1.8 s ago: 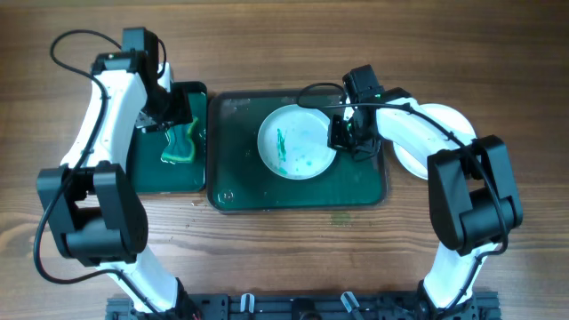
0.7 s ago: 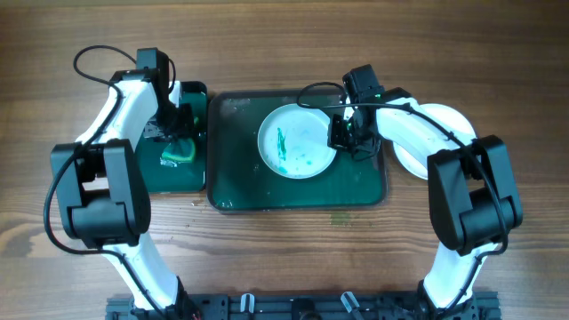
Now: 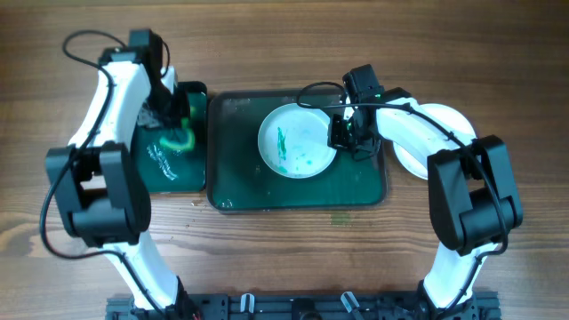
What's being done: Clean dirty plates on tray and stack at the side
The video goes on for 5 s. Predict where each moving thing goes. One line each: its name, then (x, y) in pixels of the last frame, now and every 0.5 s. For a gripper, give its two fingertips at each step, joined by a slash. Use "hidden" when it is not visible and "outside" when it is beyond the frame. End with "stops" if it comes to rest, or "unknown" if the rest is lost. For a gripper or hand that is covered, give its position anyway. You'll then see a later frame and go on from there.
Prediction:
green and yellow sponge: (178, 129) (250, 110) (271, 130) (282, 132) (293, 135) (270, 132) (289, 128) (268, 121) (247, 113) (240, 109) (241, 108)
white plate with green smears: (297, 141) (296, 139) (293, 137) (292, 136) (292, 135) (291, 134) (291, 134) (295, 136) (299, 137) (318, 126) (341, 101)
robot's left gripper: (179, 126)/(179, 126) (251, 108)/(252, 108) (273, 128)/(273, 128) (287, 138)/(287, 138) (290, 135)/(290, 135) (270, 133)/(270, 133) (289, 124)/(289, 124) (252, 116)/(253, 116) (245, 107)/(246, 107) stops
robot's right gripper: (335, 145)/(335, 145) (333, 144)/(333, 144) (329, 144)/(329, 144) (328, 144)/(329, 144) (327, 143)/(328, 143) (327, 143)/(328, 143) (327, 143)/(327, 143) (326, 144)/(327, 144) (331, 146)/(331, 146) (363, 127)/(364, 127) (378, 107)/(379, 107)

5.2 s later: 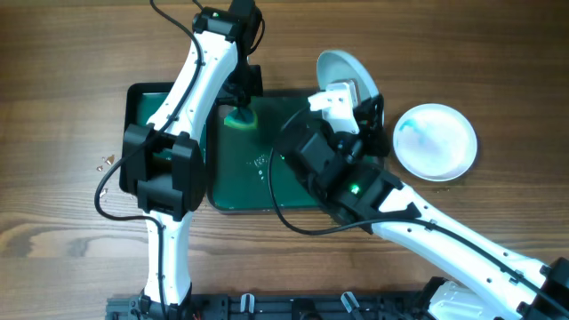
green and yellow sponge: (241, 108) (241, 108) (241, 109) (241, 109) (235, 112) (187, 112) (161, 118) (165, 131) (168, 141) stops
white plate with green smears: (349, 90) (355, 80) (367, 107) (409, 132) (434, 142) stops
robot's left gripper: (242, 104)/(242, 104) (242, 104)/(242, 104) (242, 105)/(242, 105) (242, 105)/(242, 105) (241, 106)/(242, 106) (176, 102)/(176, 102) (165, 137)/(166, 137) (145, 138)/(187, 134) (132, 90)/(184, 83) stops
robot's right gripper: (381, 96)/(381, 96) (380, 88)/(380, 88) (378, 120)/(379, 120) (471, 149)/(471, 149) (460, 152)/(481, 170) (441, 114)/(465, 131) (415, 117)/(442, 129) (414, 127)/(442, 139) (439, 120)/(490, 125) (451, 152)/(510, 153) (458, 135)/(519, 135)

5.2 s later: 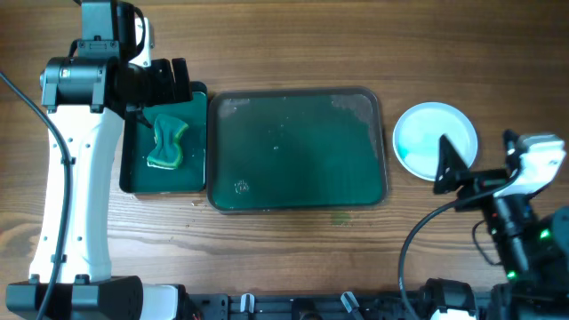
robot's left gripper: (133, 90)/(185, 83) (133, 90)/(185, 83) (133, 90)/(185, 83) (133, 90)/(185, 83) (133, 90)/(185, 83) (129, 95)/(181, 88) (154, 137)/(201, 136) (157, 162)/(204, 165) (156, 168)/(204, 172) stops
robot's right gripper: (442, 137)/(503, 132) (399, 163)/(448, 153) (397, 166)/(441, 161) stops

